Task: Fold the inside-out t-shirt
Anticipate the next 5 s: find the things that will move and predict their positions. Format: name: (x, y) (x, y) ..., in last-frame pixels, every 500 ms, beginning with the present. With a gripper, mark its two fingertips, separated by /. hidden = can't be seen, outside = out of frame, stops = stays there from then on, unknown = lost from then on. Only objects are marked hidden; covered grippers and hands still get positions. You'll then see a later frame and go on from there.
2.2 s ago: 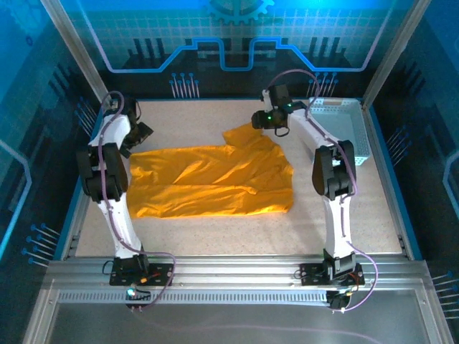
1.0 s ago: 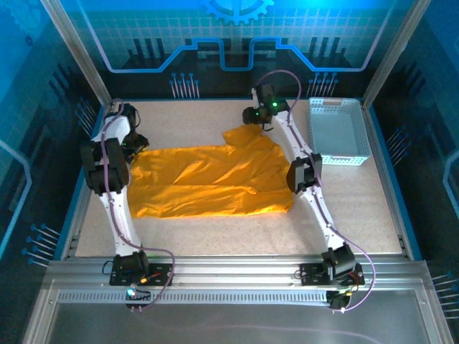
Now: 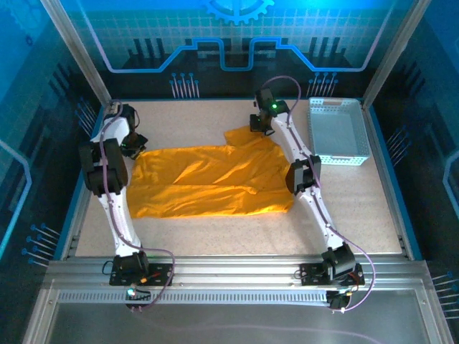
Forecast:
orange t-shirt: (217, 178) (218, 173) (217, 171) (217, 171) (216, 176) (215, 178) (215, 178) (215, 179) (214, 183) (214, 187) (215, 188)
robot's left gripper: (137, 158)/(139, 155) (134, 154)/(136, 152) (131, 155)/(133, 152) (131, 160)/(133, 157) (131, 161)/(133, 159) (131, 164)/(133, 161) (132, 148)/(133, 146) (128, 154)/(130, 152) (129, 174)/(130, 172) (130, 196)/(132, 192) (125, 194)/(125, 193)
robot's right gripper: (256, 129)/(256, 129) (262, 111)/(262, 111) (267, 116)/(267, 116) (265, 120)/(265, 120) (276, 142)/(276, 142) (271, 135)/(271, 135) (268, 113)/(268, 113) (272, 133)/(272, 133) (279, 152)/(279, 152) (283, 174)/(283, 174) (285, 179)/(286, 179)

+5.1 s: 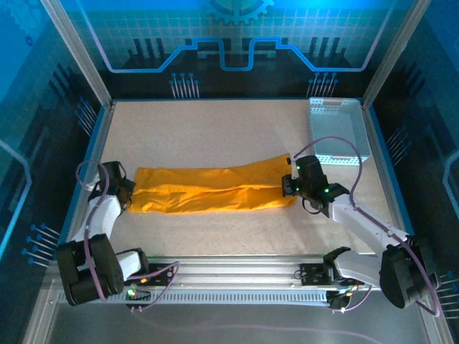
orange t-shirt: (215, 188) (213, 187) (211, 187) (207, 187) (202, 188) (201, 188) (201, 188) (207, 189) (214, 191) stops
robot's left gripper: (123, 193)/(124, 191) (139, 179)/(144, 172) (160, 176)/(167, 169) (150, 180)/(157, 170) (154, 174)/(168, 161) (230, 181)/(248, 178) (229, 201)/(246, 197) (231, 204)/(248, 202) (225, 209)/(243, 208) (253, 209)/(271, 215) (266, 212)/(281, 223)
robot's right gripper: (285, 180)/(285, 180) (283, 185)/(295, 184) (264, 166)/(275, 166) (277, 166)/(288, 169) (272, 163)/(285, 163) (278, 179)/(289, 181) (256, 157)/(265, 157) (270, 166)/(279, 168) (290, 187)/(300, 190) (302, 173)/(312, 177) (299, 180)/(310, 184)

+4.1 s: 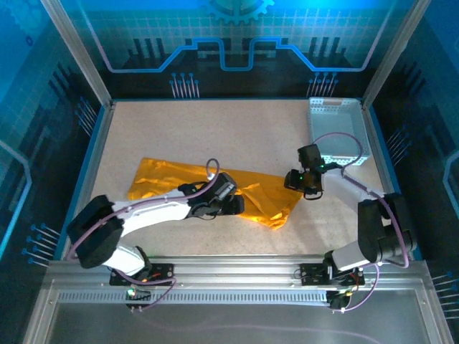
orange t-shirt: (216, 191) (216, 191) (216, 191) (217, 191) (219, 191) (222, 191) (232, 190) (220, 189) (210, 189) (203, 189) (195, 189)
robot's left gripper: (221, 207)/(239, 206) (263, 213)/(280, 222) (264, 213)/(279, 224) (267, 218)/(274, 225) (268, 220)/(271, 223) (273, 216)/(274, 217) (291, 210)/(292, 211) (247, 200)/(248, 200) (209, 192)/(210, 192) (189, 191)/(190, 190) (173, 191)/(175, 190)
robot's right gripper: (289, 184)/(299, 187) (302, 176)/(312, 180) (299, 181)/(309, 185) (298, 183)/(308, 186) (288, 184)/(292, 185) (300, 173)/(300, 173) (304, 154)/(304, 154) (260, 144)/(260, 144) (223, 141)/(223, 141) (205, 142)/(205, 141) (191, 144)/(191, 144)

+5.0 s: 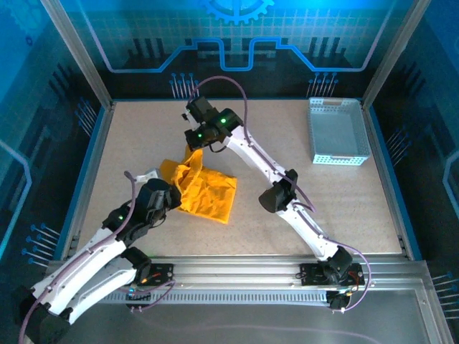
orange t-shirt: (195, 189) (195, 189) (195, 188) (195, 188) (195, 187) (190, 187) (187, 187) (205, 190) (234, 195) (242, 196) (242, 196)
robot's left gripper: (173, 191)/(176, 190) (151, 203)/(158, 197) (171, 190)/(184, 186) (177, 189)/(194, 189) (177, 185)/(181, 184) (152, 186)/(152, 186) (148, 195)/(151, 192) (162, 193)/(166, 191) (211, 175)/(220, 174) (212, 164)/(226, 167) (222, 177)/(233, 187)
robot's right gripper: (191, 144)/(191, 144) (177, 149)/(187, 147) (196, 142)/(210, 138) (225, 144)/(240, 137) (256, 140)/(274, 132) (230, 176)/(244, 170) (211, 178)/(222, 173) (221, 186)/(228, 182) (261, 218)/(272, 214) (264, 167)/(276, 168) (263, 168)/(274, 169)

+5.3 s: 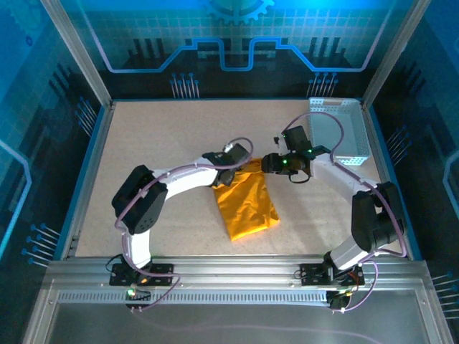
orange t-shirt: (242, 196) (242, 196) (242, 196) (242, 195) (241, 195) (239, 191) (235, 187) (235, 186) stops
robot's left gripper: (213, 167)/(222, 172) (197, 165)/(209, 167) (208, 164)/(211, 164) (203, 162)/(208, 162) (208, 170)/(217, 171) (209, 170)/(210, 170) (199, 162)/(203, 161) (179, 166)/(197, 159) (196, 184)/(214, 177) stops
robot's right gripper: (264, 167)/(275, 168) (251, 160)/(262, 160) (251, 159)/(255, 159) (249, 148)/(250, 148) (249, 151)/(251, 151) (248, 148)/(249, 148) (243, 141)/(247, 141) (244, 147)/(260, 146) (243, 162)/(255, 160) (245, 164)/(257, 162) (238, 166)/(249, 164)

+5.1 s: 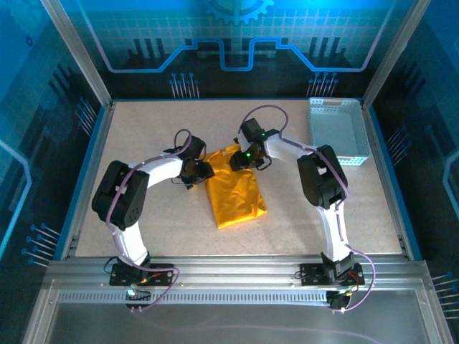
orange t-shirt: (232, 186) (231, 186) (232, 185) (233, 184) (234, 183) (235, 183) (235, 183) (235, 180) (236, 165) (235, 145) (235, 143)
robot's left gripper: (198, 183)/(210, 177) (200, 183)/(207, 178) (200, 181)/(210, 176) (213, 167)/(224, 162) (206, 166)/(219, 160) (208, 169)/(218, 164) (214, 166)/(219, 163) (218, 161)/(220, 160) (216, 148)/(217, 147) (213, 131)/(215, 130) (209, 139)/(211, 138)
robot's right gripper: (234, 168)/(245, 166) (236, 168)/(244, 167) (237, 167)/(245, 167) (241, 165)/(249, 164) (245, 164)/(255, 163) (243, 163)/(253, 163) (242, 165)/(249, 165) (246, 160)/(247, 160) (249, 147)/(249, 147) (248, 130)/(249, 130) (247, 140)/(248, 140)

